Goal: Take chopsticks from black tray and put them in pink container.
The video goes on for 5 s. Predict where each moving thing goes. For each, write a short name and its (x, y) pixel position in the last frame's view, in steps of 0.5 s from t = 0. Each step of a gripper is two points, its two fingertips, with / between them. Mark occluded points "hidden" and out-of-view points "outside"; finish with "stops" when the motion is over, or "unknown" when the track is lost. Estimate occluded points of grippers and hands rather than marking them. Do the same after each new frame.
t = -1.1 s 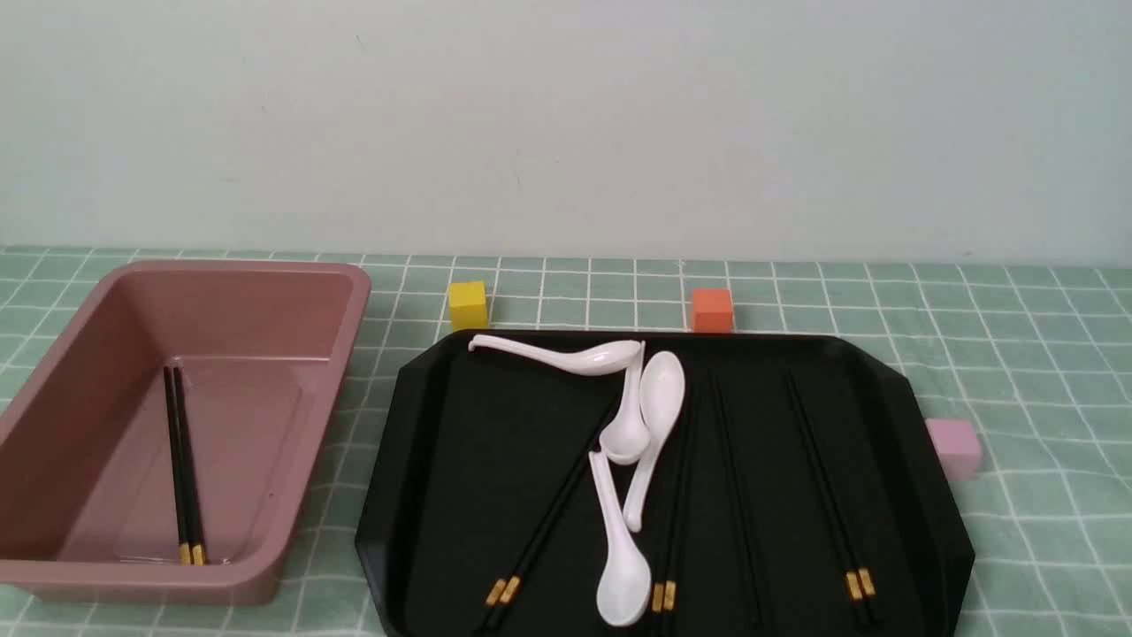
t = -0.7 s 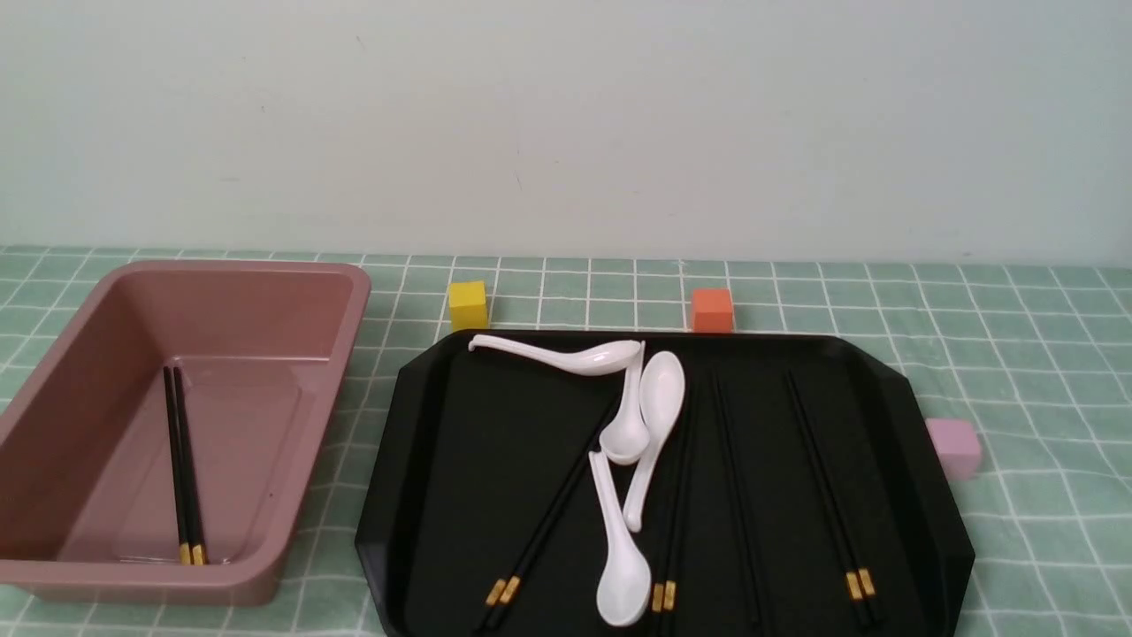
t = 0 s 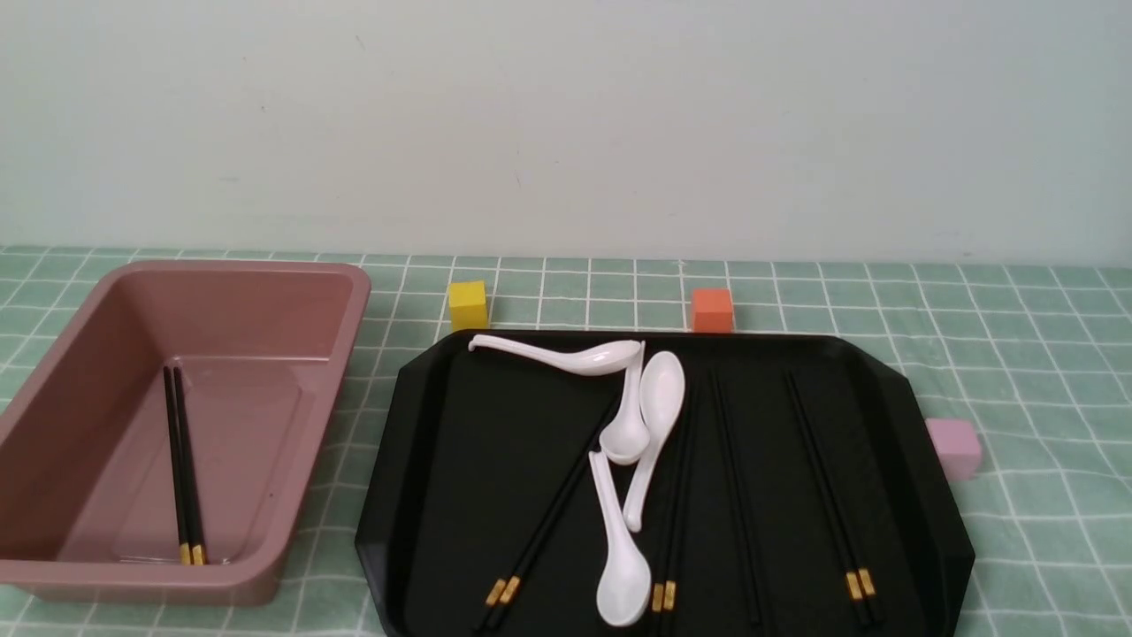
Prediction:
black chopstick with gold band: (545, 515) (545, 515) (545, 515) (545, 515) (545, 515) (545, 515) (545, 515) (545, 515) (513, 473) (339, 385) (160, 339)
black chopstick with gold band: (554, 517) (554, 517) (554, 517) (554, 517) (554, 517) (554, 517) (554, 517) (554, 517) (524, 468) (351, 379) (172, 332)
robot's left gripper: outside outside (54, 572)/(46, 564) (231, 627)/(231, 627) (430, 561)/(438, 562) (472, 531)/(525, 540) (509, 545)/(557, 565) (500, 552)/(541, 574) (502, 562)/(518, 569) (380, 408)/(401, 412) (108, 393)/(133, 388)

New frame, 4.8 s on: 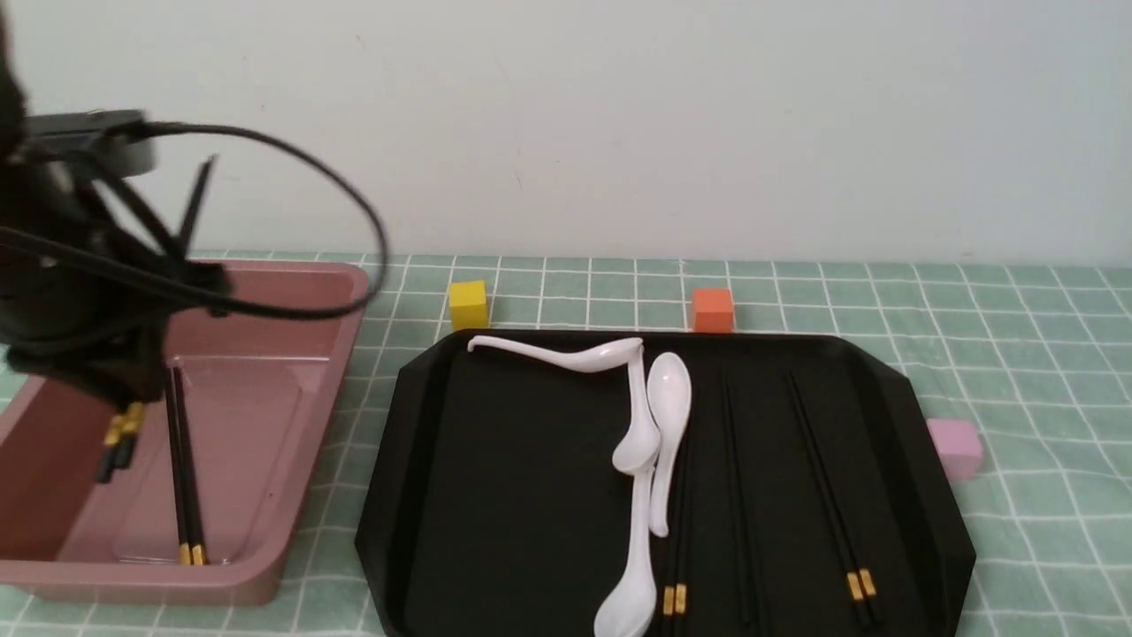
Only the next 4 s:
black chopstick with gold band: (154, 320) (173, 375) (205, 467) stops
black chopstick with gold band: (166, 313) (182, 368) (260, 453) stops
robot's left gripper: (130, 391)/(155, 388) (162, 438)/(183, 433) (150, 483)/(199, 472) (84, 411)/(84, 411) (39, 574)/(39, 574) outside outside outside outside

